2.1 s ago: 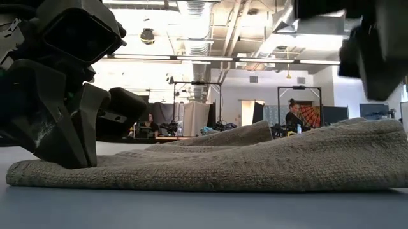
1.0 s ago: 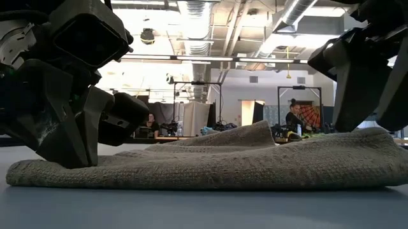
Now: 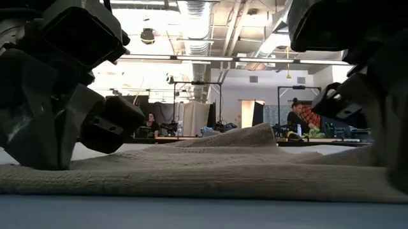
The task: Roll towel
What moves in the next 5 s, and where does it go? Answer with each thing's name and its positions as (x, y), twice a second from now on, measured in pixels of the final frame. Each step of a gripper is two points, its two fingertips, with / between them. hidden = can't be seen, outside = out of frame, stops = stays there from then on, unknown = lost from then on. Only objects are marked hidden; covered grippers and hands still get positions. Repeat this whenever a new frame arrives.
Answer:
gray woven towel: (209, 172) (212, 168) (214, 168) (214, 168) (214, 168) (215, 168) (216, 168) (210, 166) (200, 164) (193, 161) (191, 159)
left gripper: (50, 171)/(66, 170) (12, 116)/(33, 114) (0, 127)/(9, 125) (0, 154)/(14, 152) (0, 145)/(37, 144) (0, 171)/(36, 165) (6, 188)/(39, 173) (6, 179)/(27, 163) (1, 154)/(5, 144) (0, 144)/(0, 137) (10, 125)/(31, 124)
right gripper: (379, 169)/(403, 192) (378, 148)/(394, 160) (373, 147)/(388, 157) (374, 146)/(389, 155) (374, 146)/(389, 154) (374, 146)/(389, 154) (375, 146)/(391, 154) (381, 149)/(397, 158) (390, 155)/(406, 163) (385, 166)/(400, 174) (379, 168)/(393, 176)

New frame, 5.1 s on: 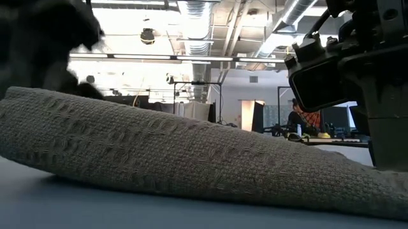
gray woven towel: (191, 159) (194, 162) (196, 164) (199, 167) (199, 165) (199, 163) (199, 165) (201, 166) (203, 168) stops
left gripper: (13, 121)/(38, 121) (70, 130)/(91, 128) (127, 139)/(145, 136) (184, 148)/(198, 144) (179, 119)/(192, 112) (174, 104)/(187, 97) (171, 145)/(184, 142) (177, 172)/(192, 165) (176, 172)/(191, 166) (175, 171)/(191, 167) (173, 171)/(188, 167)
right gripper: (377, 167)/(392, 176) (367, 167)/(382, 176) (357, 166)/(373, 176) (347, 165)/(363, 176) (341, 165)/(356, 175) (337, 164)/(349, 174) (336, 164)/(349, 174) (337, 161)/(351, 170) (350, 145)/(366, 152) (363, 129)/(381, 134) (373, 105)/(394, 101)

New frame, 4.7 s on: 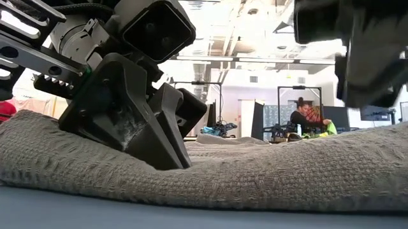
left gripper: (173, 172)/(188, 168) (173, 171)/(187, 167) (173, 170)/(187, 166) (170, 165)/(184, 161) (161, 147)/(174, 143) (90, 96)/(106, 100) (59, 130)/(74, 128) (93, 95)/(106, 91) (45, 130)/(60, 126) (50, 155)/(66, 152) (54, 163)/(71, 159)
right gripper: (343, 102)/(358, 106) (383, 110)/(407, 102) (384, 119)/(407, 112) (381, 128)/(403, 125) (361, 154)/(383, 164) (354, 163)/(376, 177) (354, 163)/(375, 177) (354, 163)/(374, 177) (354, 163)/(374, 177) (349, 151)/(373, 164) (315, 96)/(333, 101)

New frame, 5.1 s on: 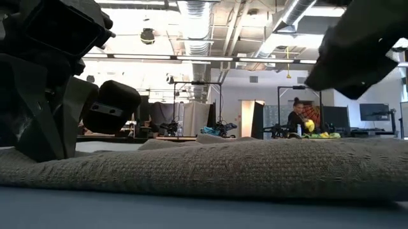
left gripper: (54, 163)/(71, 159) (54, 163)/(71, 159) (54, 163)/(71, 159) (53, 163)/(70, 159) (51, 163)/(68, 160) (0, 111)/(19, 111) (0, 105)/(0, 95) (0, 130)/(39, 126) (0, 153)/(48, 148) (0, 159)/(41, 145) (0, 147)/(12, 135)
right gripper: (309, 86)/(325, 89) (354, 127)/(407, 121) (347, 135)/(405, 121) (342, 135)/(397, 129) (347, 166)/(407, 188) (347, 165)/(402, 193) (347, 165)/(399, 193) (347, 165)/(399, 193) (347, 165)/(399, 193) (351, 165)/(383, 190) (369, 156)/(388, 171)

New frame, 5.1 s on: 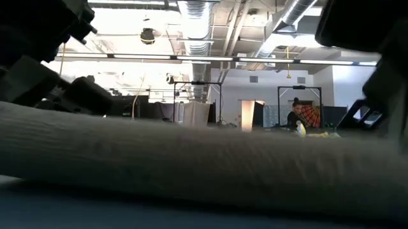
gray woven towel: (201, 163) (200, 161) (197, 164) (193, 163) (193, 166) (200, 166) (209, 163) (213, 161) (212, 163) (208, 170) (204, 174)
left gripper: (0, 140)/(0, 130) (0, 136)/(0, 130) (0, 88)/(5, 86) (2, 68)/(33, 69) (20, 117)/(63, 114) (39, 152)/(75, 147) (51, 165)/(80, 159) (72, 170)/(93, 163) (76, 171)/(97, 163) (71, 170)/(95, 163) (63, 153)/(92, 151)
right gripper: (376, 153)/(395, 162) (361, 141)/(376, 151) (341, 159)/(354, 170) (323, 160)/(336, 171) (314, 159)/(327, 170) (325, 151)/(339, 161) (344, 138)/(359, 146) (365, 104)/(394, 105) (343, 107)/(383, 95) (335, 137)/(373, 149) (345, 154)/(370, 177)

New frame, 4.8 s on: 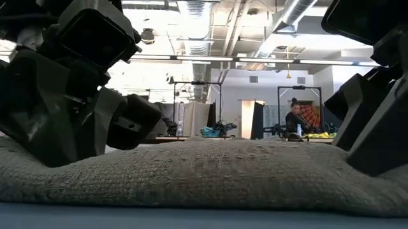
gray woven towel: (204, 174) (203, 174) (203, 173) (204, 176) (205, 178) (204, 177) (204, 178) (204, 181) (206, 180) (215, 170) (217, 168)
left gripper: (64, 169)/(92, 162) (62, 128)/(91, 133) (43, 120)/(79, 128) (35, 154)/(70, 154) (43, 174)/(67, 169) (13, 132)/(20, 126) (0, 130)/(0, 122) (0, 155)/(0, 146) (0, 175)/(0, 165) stops
right gripper: (337, 153)/(363, 175) (358, 157)/(379, 181) (369, 160)/(386, 181) (379, 161)/(395, 178) (384, 161)/(400, 175) (385, 162)/(401, 177) (391, 161)/(403, 177) (401, 160)/(406, 176) (407, 148)/(407, 161) (407, 91)/(407, 90) outside

